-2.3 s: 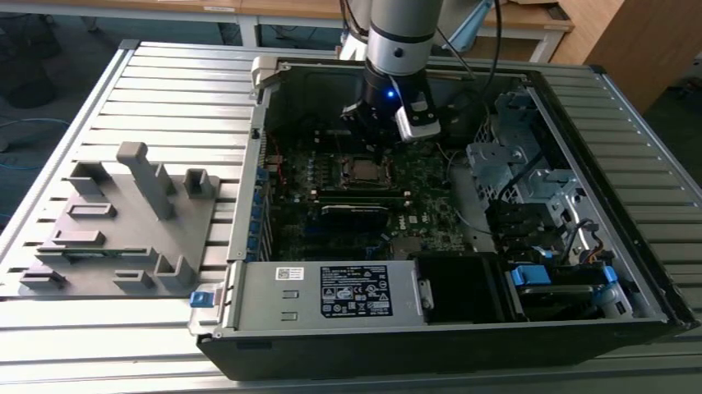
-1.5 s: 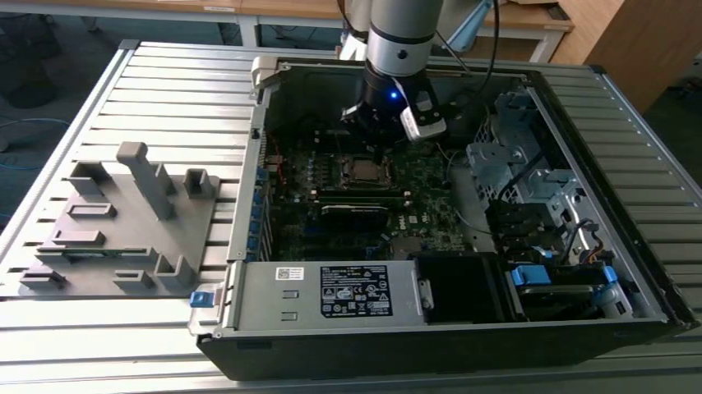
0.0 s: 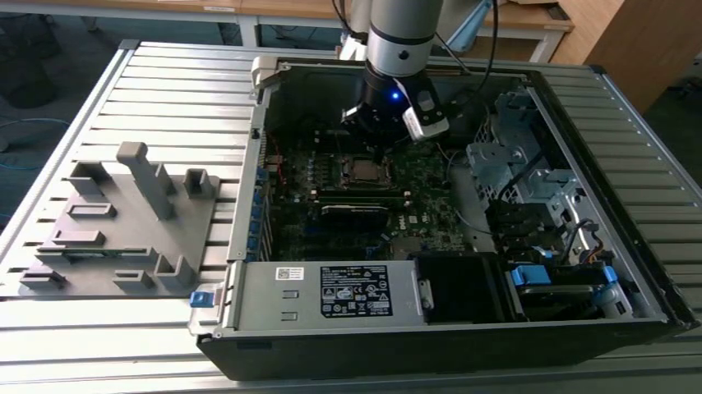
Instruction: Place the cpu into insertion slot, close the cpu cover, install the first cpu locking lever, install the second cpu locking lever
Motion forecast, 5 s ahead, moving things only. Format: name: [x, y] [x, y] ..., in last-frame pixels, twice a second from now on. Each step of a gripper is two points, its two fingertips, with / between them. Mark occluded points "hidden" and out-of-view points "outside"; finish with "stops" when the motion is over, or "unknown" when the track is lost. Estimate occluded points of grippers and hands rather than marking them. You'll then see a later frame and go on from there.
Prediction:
gripper: [379, 161]/[379, 161] [379, 162]/[379, 162] [378, 162]/[378, 162] [375, 164]/[375, 164] [375, 164]/[374, 164] [374, 164]/[373, 164] [373, 164]/[373, 164] [372, 164]/[372, 164] [369, 165]/[369, 165] [366, 165]/[365, 165] [361, 165]/[361, 165]

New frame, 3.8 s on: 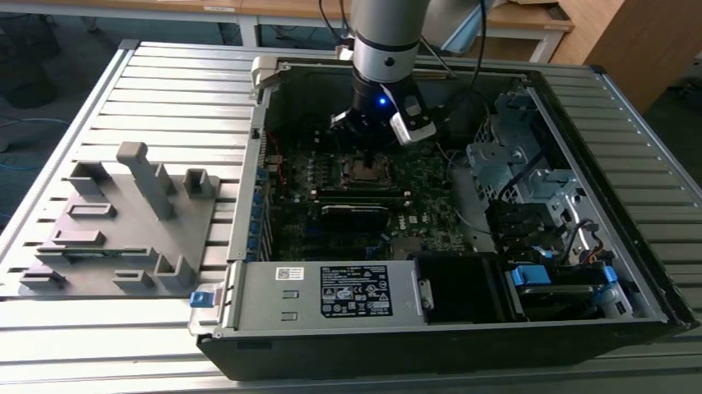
gripper: [370, 165]/[370, 165] [367, 165]/[367, 165] [363, 165]/[363, 165] [358, 166]/[358, 166] [354, 167]/[354, 167] stops

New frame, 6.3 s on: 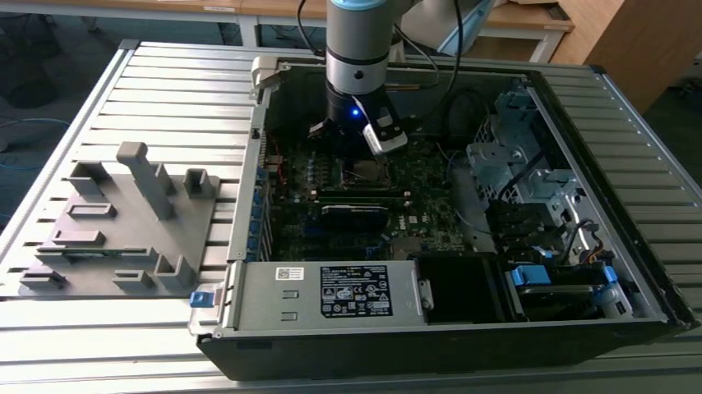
gripper: [351, 173]/[351, 173] [351, 173]/[351, 173] [351, 170]/[351, 170] [351, 166]/[351, 166] [351, 166]/[351, 166] [353, 165]/[353, 165] [359, 165]/[359, 165] [366, 165]/[366, 165] stops

